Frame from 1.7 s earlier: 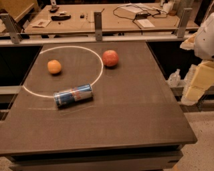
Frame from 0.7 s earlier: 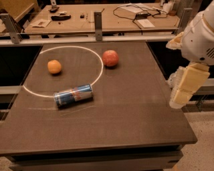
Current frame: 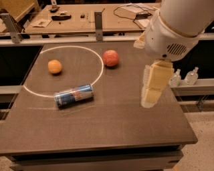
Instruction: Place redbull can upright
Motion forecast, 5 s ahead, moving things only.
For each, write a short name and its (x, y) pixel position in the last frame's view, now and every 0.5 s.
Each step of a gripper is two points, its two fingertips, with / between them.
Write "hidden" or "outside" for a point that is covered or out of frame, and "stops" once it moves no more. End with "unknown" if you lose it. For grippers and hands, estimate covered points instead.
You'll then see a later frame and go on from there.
robot gripper with yellow fingers: (146, 106)/(135, 46) (124, 107)/(107, 49) (106, 111)/(87, 54) (93, 113)/(75, 57) (81, 104)/(66, 53) (79, 107)/(67, 57) (78, 110)/(68, 60) (76, 110)/(67, 62) (73, 111)/(63, 67) (74, 111)/(63, 70) (74, 111)/(65, 77)

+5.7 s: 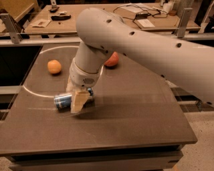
blue and silver Red Bull can: (74, 98) (75, 94) (76, 90) (82, 84) (96, 79) (107, 74) (116, 69) (118, 67) (130, 65) (147, 63) (159, 62)
robot gripper with yellow fingers: (74, 111)/(69, 91) (74, 104)/(69, 87) (75, 98)/(69, 83) (82, 91)/(74, 77) (97, 88)/(88, 72) (109, 84)/(100, 68) (120, 78)/(109, 63) (122, 76)/(111, 61) (134, 73)/(122, 60) (151, 71)/(137, 59) (162, 69)/(149, 62)

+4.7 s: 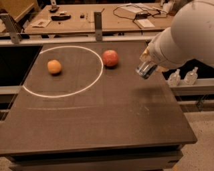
blue and silver Red Bull can: (153, 62) (159, 62) (158, 62) (146, 63) (134, 63) (127, 61) (119, 59) (129, 51) (140, 50) (136, 57) (130, 70)
robot gripper with yellow fingers: (156, 70)/(142, 59) (159, 69)/(152, 62) (150, 69)/(158, 63) (138, 70)/(147, 63) (126, 70)/(135, 64) (119, 68)/(129, 63) (112, 66)/(122, 61) (122, 58)/(132, 53) (133, 58)/(142, 52) (131, 67)/(139, 57) (126, 80)/(134, 68)

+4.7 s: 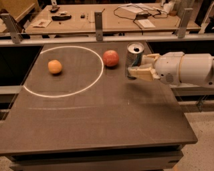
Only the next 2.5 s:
blue and silver Red Bull can: (134, 61) (128, 75) (126, 82) (126, 86) stops
robot gripper with yellow fingers: (129, 71)/(137, 60) (125, 84)/(133, 73) (123, 92)/(131, 80) (122, 95)/(130, 83) (122, 98)/(130, 85) (127, 106)/(142, 76)

